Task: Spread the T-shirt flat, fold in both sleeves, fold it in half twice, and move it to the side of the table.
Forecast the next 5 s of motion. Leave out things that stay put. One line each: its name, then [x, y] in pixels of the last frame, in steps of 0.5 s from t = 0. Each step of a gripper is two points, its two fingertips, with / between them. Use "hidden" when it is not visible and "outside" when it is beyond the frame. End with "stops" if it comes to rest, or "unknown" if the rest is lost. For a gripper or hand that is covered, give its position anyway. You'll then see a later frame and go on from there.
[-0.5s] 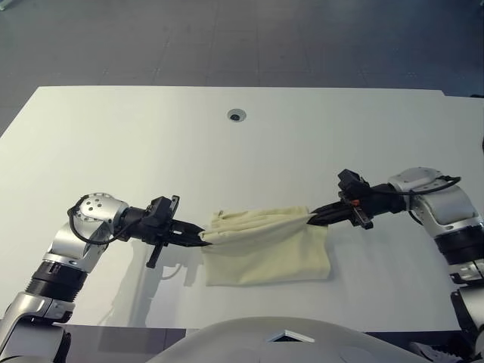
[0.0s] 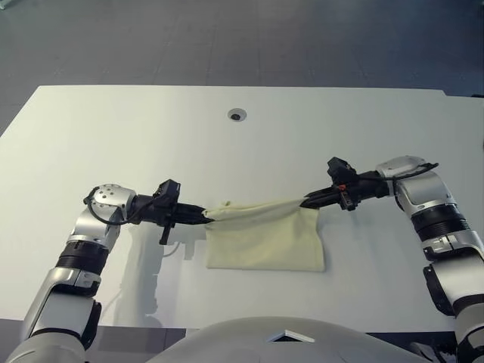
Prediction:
pale yellow T-shirt: [265, 237] [271, 233] [276, 229] [279, 225] [278, 223] [278, 223] [278, 221] [276, 214] [274, 208] [274, 205] [285, 195]
left gripper: [211, 211]/[215, 220] [224, 199]/[227, 209] [237, 188]/[239, 197] [245, 175]/[249, 187] [242, 154]/[253, 173] [239, 159]/[250, 184] [244, 198]/[244, 226] [246, 196]/[247, 227] [248, 194]/[250, 229] [224, 145]/[235, 189] [206, 139]/[226, 185]
right gripper: [299, 206]/[303, 197] [308, 207]/[311, 199] [316, 208]/[320, 200] [320, 205]/[323, 199] [322, 189]/[324, 182] [305, 183]/[307, 175] [270, 197]/[271, 195] [276, 184]/[277, 182] [283, 171]/[284, 169] [259, 174]/[260, 171] [257, 171]/[258, 168]

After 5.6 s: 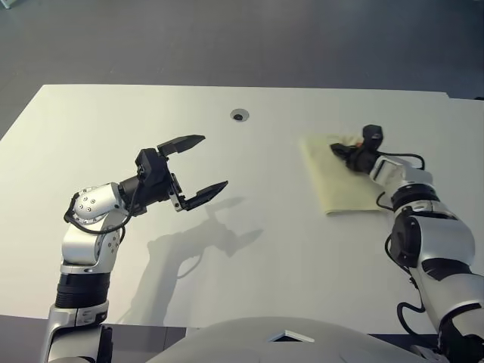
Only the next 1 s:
pale yellow T-shirt: [349, 174] [377, 176] [377, 176]
right gripper: [330, 147]/[334, 144] [358, 152]/[363, 150] [360, 111]/[392, 110]

